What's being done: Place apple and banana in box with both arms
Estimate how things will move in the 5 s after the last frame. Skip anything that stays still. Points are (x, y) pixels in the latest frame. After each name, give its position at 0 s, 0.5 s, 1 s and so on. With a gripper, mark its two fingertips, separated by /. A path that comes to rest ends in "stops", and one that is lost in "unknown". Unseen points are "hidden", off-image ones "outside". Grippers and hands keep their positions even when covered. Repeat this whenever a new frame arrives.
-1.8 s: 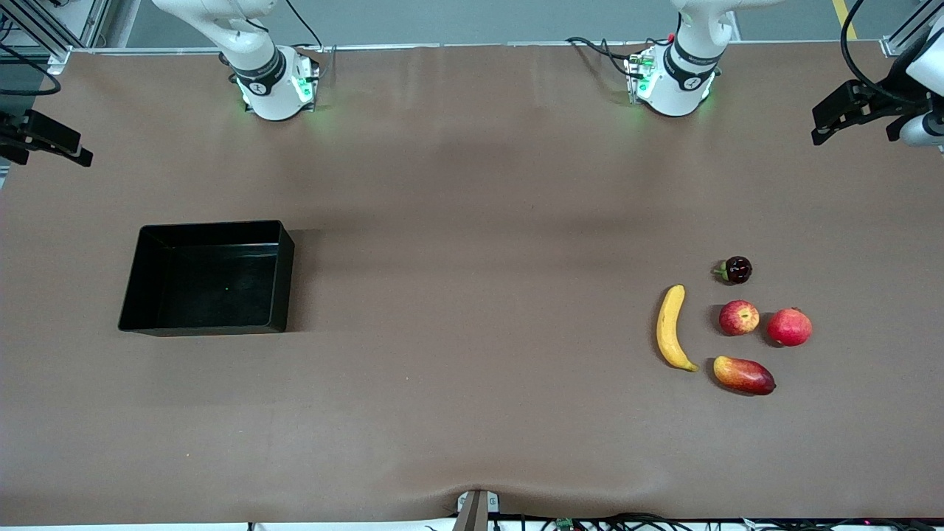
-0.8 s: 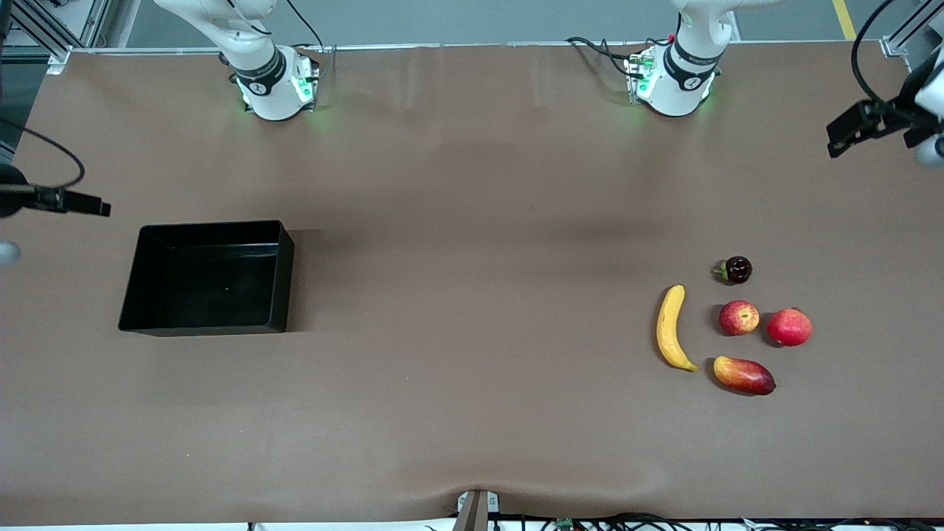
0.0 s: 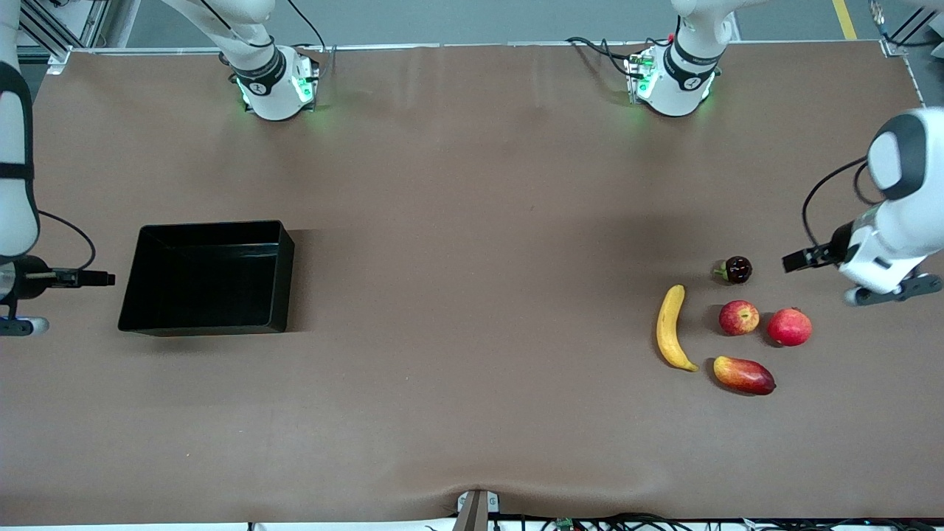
black box: (208, 277) (208, 277) (208, 277) (210, 274) (225, 272) (294, 277) (393, 273) (470, 253) (500, 251) stops
red-yellow apple: (739, 317) (739, 317) (739, 317) (741, 317) (742, 321) (752, 298) (738, 268) (676, 250) (595, 240) (550, 248) (539, 240)
robot's left gripper: (787, 268)/(834, 258) (747, 300)/(786, 288) (737, 315)/(773, 303) (726, 321)/(761, 309) (726, 324)/(752, 316) (737, 304)/(769, 294) (719, 268)/(754, 257) (653, 250)/(686, 235) (574, 242)/(604, 226) (531, 250)/(558, 234) (517, 246)/(542, 230)
robot's right gripper: (68, 279)/(111, 279) (96, 289)/(134, 289) (123, 286)/(138, 285) (133, 284)/(135, 284) (142, 279)/(144, 279) (211, 282)/(213, 282) (319, 277)/(321, 277) (397, 255)/(400, 255) (418, 259)/(430, 260) (345, 260)/(387, 265) (241, 273)/(284, 284)

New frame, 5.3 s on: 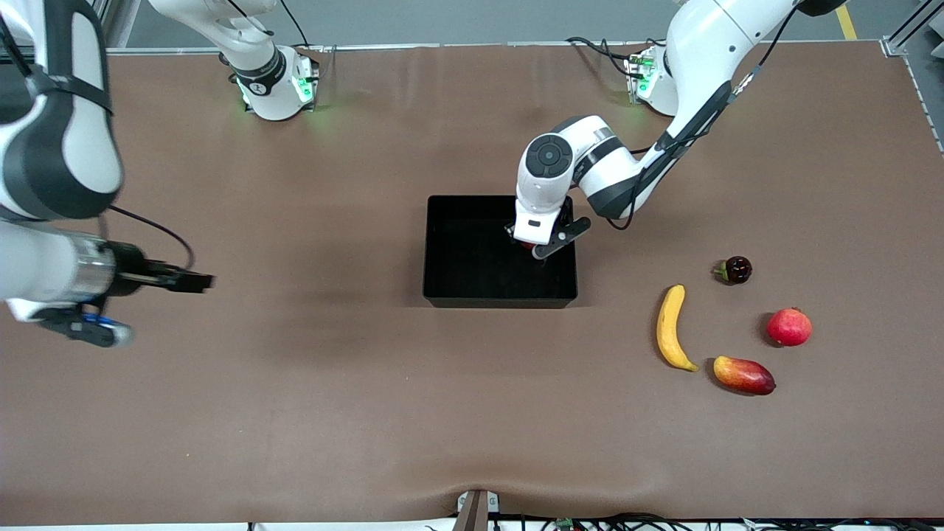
yellow banana: (673, 329) (673, 329) (673, 329) (673, 329) (673, 329) (673, 329) (666, 322) (618, 288) (522, 247) (488, 243) (487, 249)
robot's left gripper: (518, 239)/(542, 224) (520, 237)/(544, 224) (523, 255)/(555, 234) (601, 299)/(640, 273) (661, 327)/(702, 313) (651, 339)/(687, 331) (661, 336)/(676, 333) (604, 299)/(622, 295) (501, 251)/(517, 247) (467, 249)/(482, 244) (471, 261)/(485, 257)
robot's right gripper: (169, 267)/(213, 281) (69, 213)/(126, 219) (27, 155)/(88, 162) (6, 154)/(72, 162) (13, 150)/(78, 157) stops

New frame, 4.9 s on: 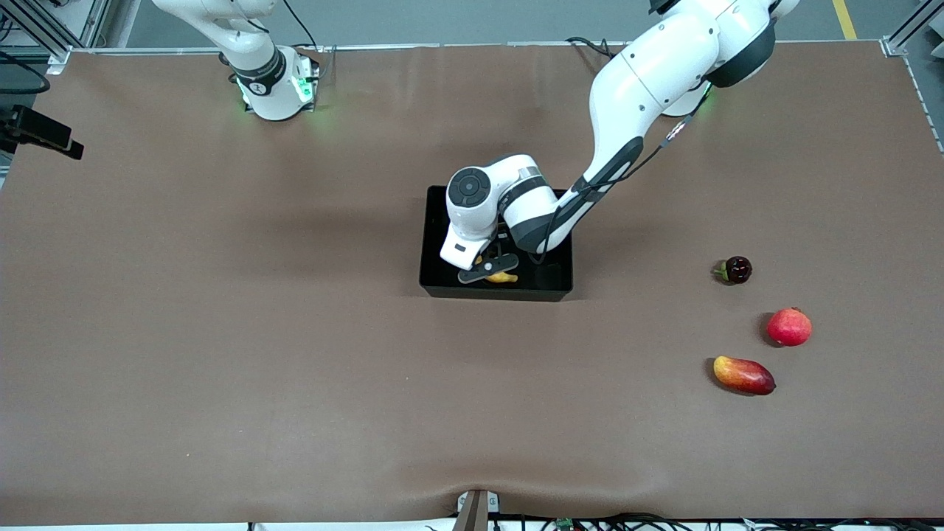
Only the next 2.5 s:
black box: (496, 243) (500, 252) (501, 264) stops
yellow banana: (487, 249) hidden (490, 279) stops
robot's left gripper: (471, 260)/(485, 256) (473, 291)/(507, 278) (589, 305)/(635, 282) (734, 276)/(791, 256) (808, 211)/(875, 198) (822, 147)/(887, 138)

